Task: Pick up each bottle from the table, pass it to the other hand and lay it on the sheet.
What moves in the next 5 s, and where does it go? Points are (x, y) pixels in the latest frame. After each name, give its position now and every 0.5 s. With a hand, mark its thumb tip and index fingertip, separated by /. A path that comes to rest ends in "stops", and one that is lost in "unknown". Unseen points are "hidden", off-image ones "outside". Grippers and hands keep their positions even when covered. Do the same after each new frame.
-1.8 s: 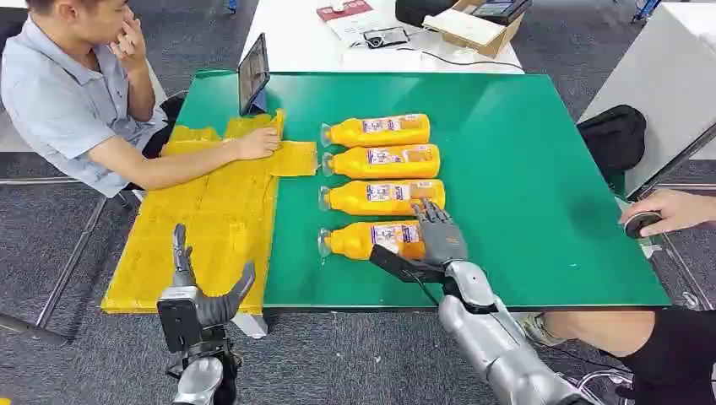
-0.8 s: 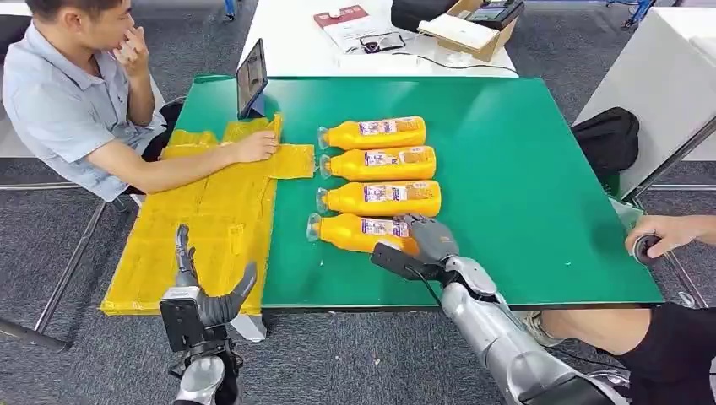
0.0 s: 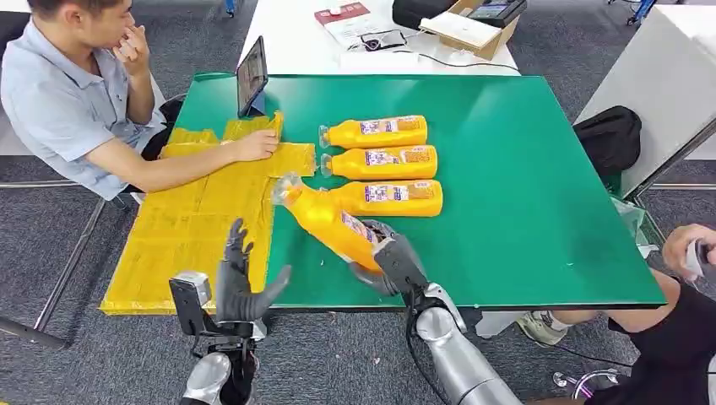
orange detergent bottle: (338, 227) (310, 226) (265, 263) (244, 270) (229, 270) (207, 237) (213, 205) (237, 210) (246, 225) (246, 230) (245, 235)
left robot hand: (289, 267)/(239, 219) (317, 283)/(274, 224) (309, 275)/(266, 220) (299, 281)/(256, 228) (284, 282)/(253, 247) (259, 240)/(232, 215) (252, 216)/(210, 195) (268, 219)/(225, 195) (280, 226)/(250, 197) (283, 227)/(265, 195) (287, 228)/(280, 193)
right robot hand: (352, 266)/(362, 223) (330, 270)/(339, 218) (304, 296)/(293, 248) (285, 308)/(272, 254) (274, 314)/(257, 249) (290, 339)/(304, 228) (328, 338)/(346, 210) (350, 318)/(359, 208) (349, 308)/(355, 213) (348, 305)/(350, 216) (346, 303)/(345, 219)
human hand (assistant's right) on the left: (271, 132)/(279, 141) (272, 131)/(280, 140) (272, 131)/(280, 140) (272, 131)/(280, 140) (272, 131)/(280, 140) (272, 131)/(280, 140) (272, 131)/(280, 140) (271, 130)/(279, 139) (283, 136)/(291, 147) (305, 146)/(312, 160) (326, 156)/(333, 173)
human hand (assistant's left) on the right: (115, 51)/(125, 28) (116, 49)/(129, 28) (123, 46)/(128, 30) (128, 44)/(132, 30) (129, 43)/(131, 31) (128, 44)/(128, 32) (131, 47)/(134, 36) (134, 49)/(141, 39) (145, 56)/(154, 51) (162, 67)/(175, 68) (179, 78)/(195, 86)
human hand (operator) on the right: (694, 276)/(670, 265) (688, 332)/(654, 314) (705, 354)/(668, 335) (696, 328)/(665, 310) (709, 262)/(678, 263) (696, 235)/(669, 228) (686, 202)/(659, 213) (680, 189)/(653, 214) (676, 189)/(649, 208) (672, 187)/(643, 196) (668, 185)/(638, 184)
human hand (operator) on the left: outside (709, 361)/(686, 375) (714, 377)/(706, 387) (714, 364)/(706, 371) (710, 350)/(693, 359) (662, 317)/(630, 326) (589, 285)/(555, 290) (534, 274)/(504, 278) (559, 271)/(526, 273) (623, 264)/(582, 261) (686, 257)/(638, 249)

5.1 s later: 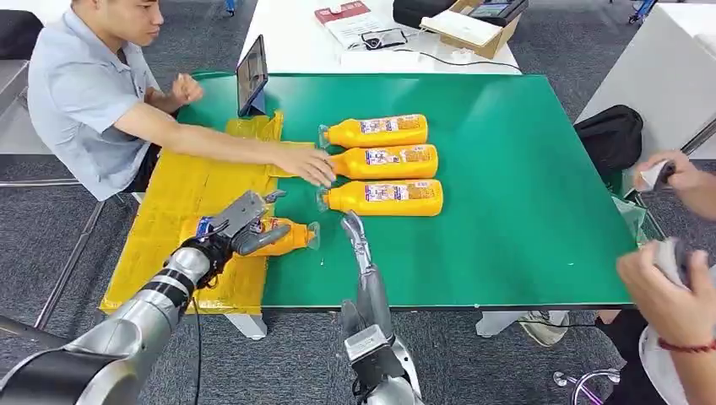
orange detergent bottle: (245, 236) (245, 236) (235, 221) (211, 182) (209, 166) (212, 155) stops
orange detergent bottle: (381, 198) (389, 227) (393, 242) (391, 238) (384, 237) (376, 236) (372, 235) (352, 251) (323, 280) (293, 273) (264, 265)
left robot hand: (288, 228)/(283, 192) (251, 236)/(209, 199) (221, 246)/(148, 210) (201, 260)/(107, 224) (203, 254)/(105, 215) (212, 242)/(112, 200) (213, 234)/(113, 191) (229, 245)/(150, 194) (248, 266)/(194, 210) (256, 281)/(209, 230) (271, 292)/(232, 226)
right robot hand: (346, 302)/(343, 219) (356, 289)/(369, 219) (376, 274)/(401, 215) (408, 256)/(440, 206) (410, 252)/(432, 205) (403, 252)/(412, 205) (403, 254)/(403, 209) (387, 276)/(383, 231) (367, 305)/(354, 258) (341, 303)/(335, 248) (317, 297)/(313, 237)
human hand (assistant's right) on the left: (330, 158)/(337, 176) (334, 202)/(342, 220) (318, 212)/(327, 232) (275, 171)/(284, 192) (261, 170)/(270, 186) (254, 178)/(264, 187) stops
human hand (assistant's left) on the right: (182, 81)/(199, 90) (189, 95)/(201, 103) (191, 103)/(201, 112) (189, 102)/(198, 114) (168, 66)/(169, 73) (142, 22)/(135, 22) (136, 10)/(129, 2) (138, 12)/(133, 2) (144, 10)/(140, 1) stops
human hand (operator) on the right: (667, 185)/(637, 181) (633, 169)/(607, 160) (600, 164)/(578, 152) (569, 175)/(550, 162) (564, 192)/(546, 180) (566, 211)/(548, 198) (580, 220)/(558, 210) (632, 223)/(601, 222) (682, 236)/(646, 246) (696, 251)/(663, 267) (694, 276)/(660, 291)

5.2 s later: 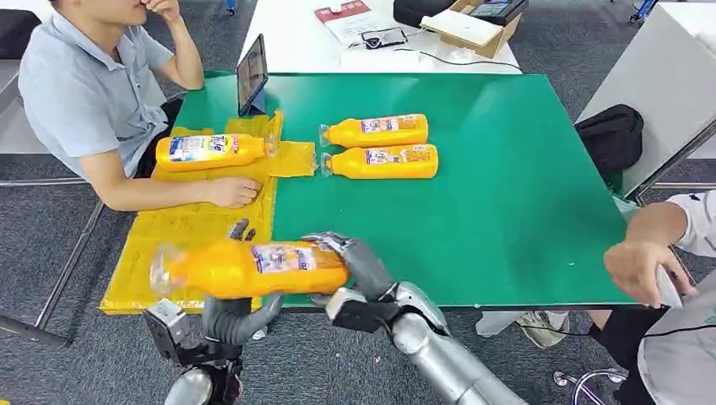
orange detergent bottle: (253, 269) (246, 243) (198, 239) (169, 241) (160, 230) (151, 219) (179, 207) (218, 199) (229, 204) (229, 211) (231, 215)
left robot hand: (277, 296)/(244, 220) (282, 295)/(240, 234) (284, 287)/(244, 228) (266, 276)/(234, 221) (252, 261)/(215, 211) (238, 246)/(197, 201) (235, 234)/(179, 208) (237, 235)/(186, 206) (232, 234)/(191, 200) (227, 232)/(192, 195) (224, 233)/(198, 187)
right robot hand: (312, 298)/(302, 237) (300, 279)/(297, 218) (264, 281)/(255, 218) (246, 296)/(235, 229) (247, 324)/(233, 249) (248, 352)/(231, 269) (277, 352)/(255, 269) (307, 343)/(288, 267) (319, 340)/(303, 270) (324, 336)/(307, 269) (328, 331)/(309, 265)
human hand (operator) on the right: (690, 291)/(656, 303) (710, 327)/(685, 348) (714, 369)/(695, 384) (714, 356)/(693, 371) (710, 317)/(688, 334) (706, 277)/(684, 297) (703, 239)/(678, 260) (701, 224)/(676, 247) stops
human hand (operator) on the left: outside outside outside outside outside outside (642, 342)/(612, 357) (636, 354)/(609, 370) (626, 379)/(598, 392) (641, 377)/(612, 393) (672, 356)/(645, 381)

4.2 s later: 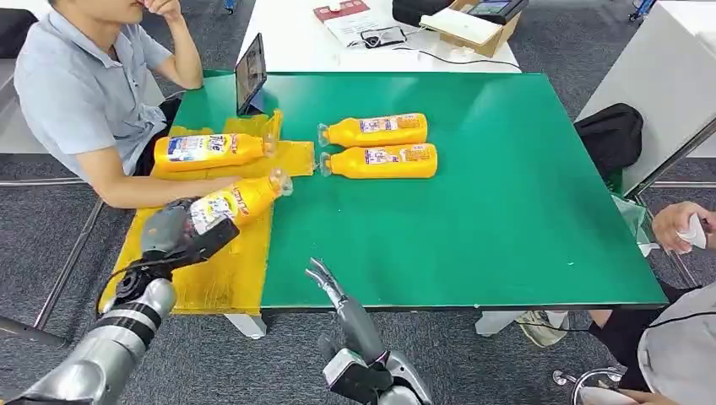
orange detergent bottle: (228, 208) (230, 212) (231, 217) (233, 220) (233, 220) (231, 221) (230, 222) (225, 211) (217, 193) (209, 175) (208, 167)
orange detergent bottle: (381, 162) (381, 162) (381, 162) (381, 162) (386, 166) (387, 213) (382, 243) (381, 240) (383, 234) (385, 227) (388, 224)
left robot hand: (229, 232)/(188, 200) (226, 233)/(194, 192) (222, 234)/(201, 184) (219, 220)/(198, 162) (213, 184)/(161, 116) (202, 220)/(126, 155) (199, 255)/(114, 196) (199, 255)/(114, 195) (198, 247)/(112, 185) (196, 239)/(110, 174) (194, 239)/(112, 176)
right robot hand: (322, 339)/(305, 271) (326, 334)/(307, 267) (329, 329)/(309, 264) (332, 323)/(312, 259) (332, 326)/(314, 256) (350, 299)/(354, 230) (379, 268)/(398, 205) (395, 259)/(413, 200) (405, 258)/(418, 202) (414, 256)/(423, 204) (417, 256)/(422, 210)
human hand (assistant's right) on the left: (243, 178)/(253, 187) (243, 174)/(250, 183) (243, 171)/(248, 179) (260, 157)/(266, 164) (321, 152)/(330, 164) (334, 196)/(337, 217) (331, 215)/(327, 242) (310, 199)/(307, 227) (272, 177)/(277, 203) (235, 155)/(248, 178) (235, 176)/(247, 189)
human hand (assistant's left) on the right: (150, 10)/(145, 1) (150, 10)/(145, 1) (151, 11)/(145, 1) (152, 12)/(147, 1) (161, 12)/(158, 2) (169, 11)/(167, 2) (170, 11)/(167, 2) (164, 10)/(159, 2) (155, 9)/(148, 2) (147, 7)/(138, 1) (148, 8)/(140, 1)
human hand (operator) on the right: (700, 222)/(677, 247) (700, 222)/(677, 248) (700, 223)/(677, 250) (700, 223)/(676, 250) (679, 206)/(650, 209) (636, 193)/(605, 181) (599, 202)/(570, 191) (585, 210)/(560, 199) stops
human hand (operator) on the left: (622, 389)/(593, 401) (653, 369)/(625, 389) (684, 348)/(658, 377) (709, 331)/(684, 367) outside outside outside outside outside outside outside

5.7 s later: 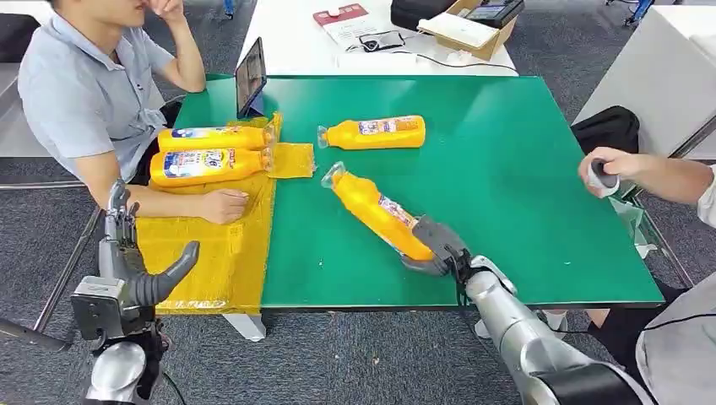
orange detergent bottle: (381, 216) (325, 233) (268, 250) (236, 257) (234, 262) (240, 261) (243, 234) (255, 226) (267, 230) (272, 243) (277, 244)
orange detergent bottle: (375, 131) (375, 131) (375, 131) (375, 131) (375, 131) (375, 131) (375, 131) (375, 131) (375, 131) (375, 131) (388, 140)
left robot hand: (195, 243)/(120, 180) (225, 260)/(170, 190) (256, 278)/(219, 200) (268, 283)/(241, 202) (271, 287)/(248, 217) (275, 286)/(250, 234) (275, 254)/(233, 216) (274, 248)/(254, 205) (280, 248)/(274, 207) (294, 260)/(288, 217) (319, 277)/(313, 213)
right robot hand: (403, 261)/(416, 220) (359, 277)/(365, 228) (315, 294)/(314, 235) (288, 300)/(283, 237) (284, 304)/(275, 238) (288, 304)/(283, 232) (305, 281)/(326, 201) (346, 269)/(364, 185) (367, 265)/(377, 178) (361, 272)/(366, 185) (368, 265)/(362, 188)
human hand (assistant's right) on the left: (239, 192)/(249, 198) (240, 192)/(250, 198) (241, 192)/(251, 197) (242, 191)/(252, 197) (242, 191)/(251, 197) (224, 188)/(233, 195) (159, 167)/(167, 175) (175, 119)/(183, 128) (251, 79)/(261, 86) (327, 123)/(339, 125) (339, 138)/(348, 150)
human hand (assistant's left) on the right: (152, 11)/(147, 2) (153, 12)/(148, 3) (153, 13)/(149, 3) (151, 12)/(145, 4) (149, 11)/(143, 3) (150, 10)/(146, 2) (157, 6)/(151, 0) (163, 4)/(158, 0) (169, 2)/(164, 0) (174, 3)/(173, 0) (182, 4)/(182, 0)
human hand (operator) on the right: (607, 169)/(585, 182) (651, 221)/(628, 234) (695, 272)/(672, 285) (711, 299)/(687, 318) (710, 294)/(680, 315) (707, 269)/(671, 290) (699, 211)/(668, 250) (696, 201)/(663, 233) (694, 192)/(660, 222) (688, 192)/(658, 222) (684, 187)/(656, 215)
human hand (operator) on the left: outside outside outside outside outside outside outside outside (619, 355)/(586, 366) (672, 329)/(622, 337) (688, 322)/(654, 338)

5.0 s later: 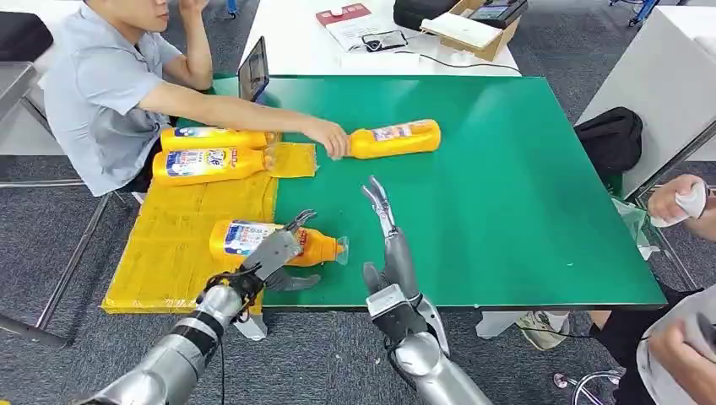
orange detergent bottle: (277, 244) (276, 243) (246, 236) (224, 226) (212, 208) (200, 190) stops
orange detergent bottle: (388, 140) (418, 215) (400, 236) (389, 247) (387, 244) (385, 242) (385, 241) (385, 240) (388, 237) (377, 233) (360, 227)
left robot hand: (319, 277)/(313, 213) (265, 223)/(218, 179) (204, 244)/(134, 207) (169, 256)/(85, 223) (172, 253)/(92, 221) (176, 251)/(98, 219) (170, 252)/(88, 222) (167, 255)/(83, 224) (173, 258)/(98, 225) (190, 259)/(123, 223) (210, 261)/(152, 219)
right robot hand: (368, 265)/(362, 188) (364, 274)/(367, 191) (378, 279)/(386, 215) (386, 276)/(399, 225) (386, 262)/(403, 215) (386, 248)/(407, 205) (383, 255)/(397, 211) (383, 260)/(390, 216) (391, 258)/(392, 218) (382, 258)/(386, 218) (366, 258)/(375, 215)
human hand (assistant's right) on the left: (339, 138)/(348, 150) (360, 217)/(368, 235) (322, 224)/(332, 245) (277, 232)/(286, 254) (221, 242)/(225, 261) (166, 252)/(163, 267) (169, 253)/(164, 270) (171, 254)/(164, 271) (173, 254)/(166, 270) (166, 258)/(159, 274) (153, 262)/(145, 279)
human hand (assistant's left) on the right: (182, 4)/(182, 0) (192, 11)/(197, 1) (185, 9)/(188, 0) (174, 9)/(175, 1) (159, 12)/(155, 2) (143, 16)/(135, 3) (137, 15)/(138, 3) (134, 16)/(140, 4) (142, 20)/(140, 4) (139, 19)/(139, 3) (130, 20)/(136, 3)
human hand (operator) on the right: (684, 187)/(656, 215) (695, 194)/(653, 186) (661, 196)/(625, 184) (633, 204)/(601, 189) (614, 220)/(584, 207) (595, 236)/(567, 224) (598, 240)/(571, 227) (599, 244)/(573, 229) (606, 239)/(579, 228) (632, 217)/(601, 221) (649, 192)/(618, 211)

